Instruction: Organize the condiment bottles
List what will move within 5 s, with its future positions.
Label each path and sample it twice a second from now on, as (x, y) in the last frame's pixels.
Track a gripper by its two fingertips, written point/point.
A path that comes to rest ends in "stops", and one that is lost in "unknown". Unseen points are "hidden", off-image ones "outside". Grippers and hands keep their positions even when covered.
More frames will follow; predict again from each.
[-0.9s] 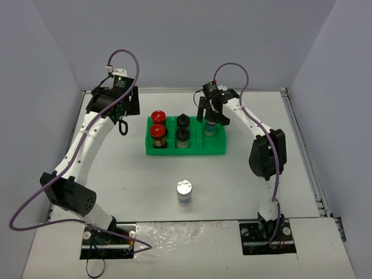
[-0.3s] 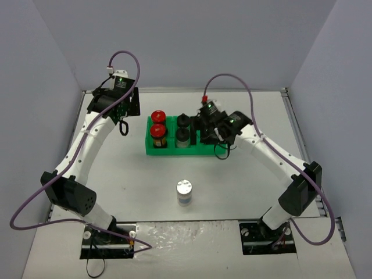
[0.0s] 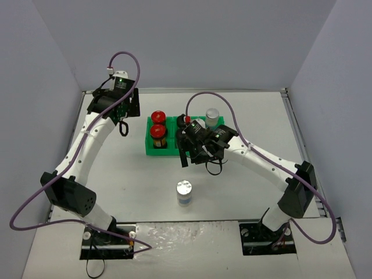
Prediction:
silver-lidded shaker with blue label: (184, 193) (183, 194) (183, 194) (184, 194) (185, 191) (198, 148) (211, 133) stops
robot's right gripper: (184, 164)/(202, 160) (177, 181)/(195, 174) (172, 186)/(190, 179) (173, 195)/(191, 187) (180, 198)/(191, 193) (190, 155)/(203, 154) (206, 132)/(219, 132) (210, 130)/(221, 131) (207, 135)/(218, 136) (207, 136)/(217, 137) (205, 138)/(220, 138)

